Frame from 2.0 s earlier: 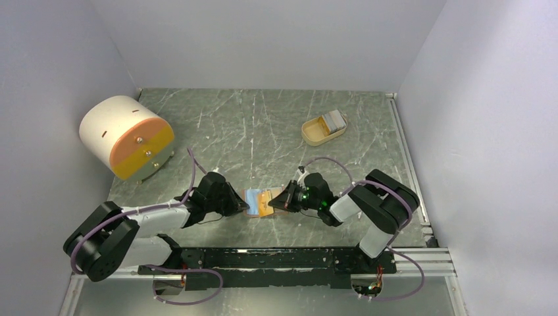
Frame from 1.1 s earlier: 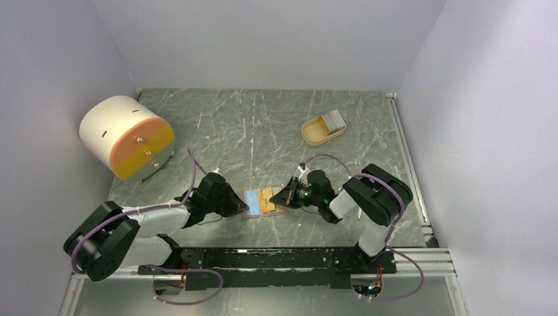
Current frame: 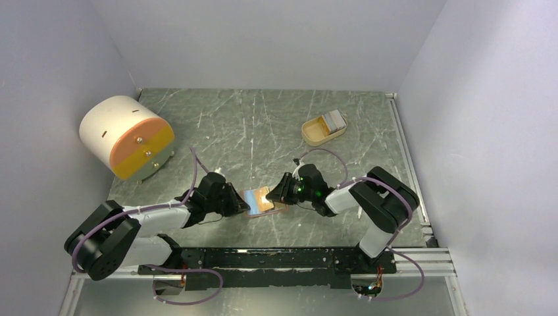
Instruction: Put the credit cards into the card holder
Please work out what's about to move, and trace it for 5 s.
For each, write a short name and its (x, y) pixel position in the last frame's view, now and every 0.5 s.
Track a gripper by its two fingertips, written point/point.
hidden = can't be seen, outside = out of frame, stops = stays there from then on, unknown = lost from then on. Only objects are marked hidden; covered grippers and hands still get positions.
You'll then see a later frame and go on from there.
robot's left gripper: (247, 208)/(249, 207) (252, 206)/(255, 204) (253, 206)/(256, 203) (253, 204)/(254, 203) (254, 201)/(255, 201) (259, 201)/(259, 201) (261, 199)/(261, 199) (259, 199)/(259, 198) (248, 205)/(251, 204) (250, 206)/(250, 206) (254, 208)/(255, 208)
robot's right gripper: (267, 196)/(269, 197) (266, 195)/(270, 196) (262, 199)/(267, 200) (263, 200)/(264, 201) (261, 201)/(262, 201) (261, 202)/(263, 202) (264, 199)/(268, 199) (274, 179)/(284, 179) (296, 140)/(314, 139) (314, 122)/(333, 119) (320, 127)/(336, 120)

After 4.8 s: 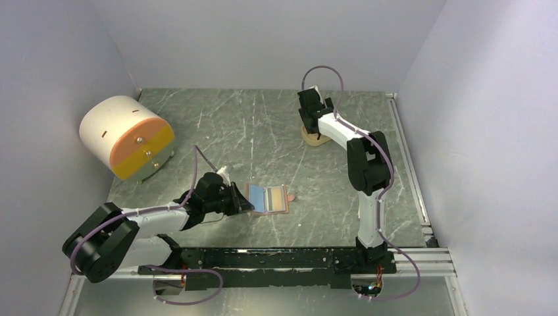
orange credit card: hidden hidden hidden hidden hidden hidden (284, 173) (272, 185) (270, 192) (271, 196) (270, 197)
robot's right gripper: (318, 127)/(335, 121) (322, 128)/(337, 121) (325, 126)/(336, 120) (328, 124)/(333, 122) (325, 124)/(325, 124) (311, 131)/(311, 131) (292, 168)/(292, 168) (274, 186)/(274, 186) (273, 193)/(273, 193) (274, 196)/(274, 196) (274, 198)/(274, 198)

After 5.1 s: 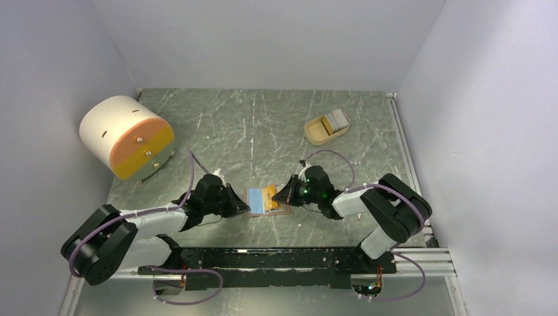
orange credit card: (270, 197) (269, 199) (269, 199) (265, 200) (261, 200) (258, 200) (254, 200) (251, 200) (250, 200) (251, 200) hidden
robot's left gripper: (248, 208)/(249, 208) (248, 208)/(249, 208) (248, 208)/(249, 208) (248, 208)/(249, 208) (249, 208)/(251, 207) (252, 209)/(254, 208) (253, 208)/(253, 208) (251, 208)/(251, 208) (250, 208)/(250, 208) (252, 206)/(256, 204) (267, 199)/(270, 198)
robot's right gripper: (273, 198)/(273, 198) (270, 200)/(271, 200) (272, 196)/(277, 197) (266, 201)/(271, 202) (264, 200)/(271, 200) (258, 201)/(264, 201) (262, 197)/(269, 197) (288, 190)/(293, 190) (292, 192)/(293, 192) stops

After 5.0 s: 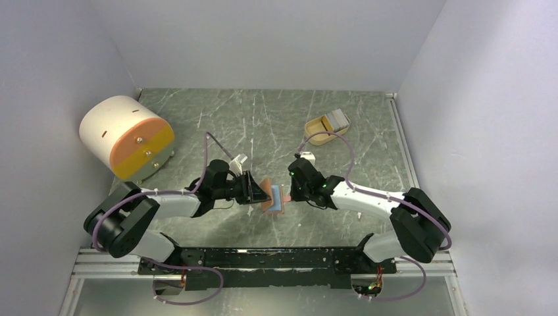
robot's left gripper: (267, 199)/(270, 198) (267, 194)/(270, 194) (266, 192)/(268, 192) (267, 192)/(269, 192) (267, 192)/(269, 192) (267, 192)/(269, 192) (267, 192)/(269, 192) (266, 192)/(269, 192) (267, 193)/(269, 192) (266, 192)/(268, 192) (252, 171)/(264, 168)
robot's right gripper: (292, 193)/(292, 193) (291, 192)/(291, 192) (287, 191)/(287, 191) (278, 194)/(278, 194) (277, 195)/(277, 195) (277, 194)/(277, 194) (276, 195)/(276, 195) (276, 195)/(276, 195) (272, 196)/(272, 196) (269, 196)/(272, 195) (263, 179)/(287, 174)

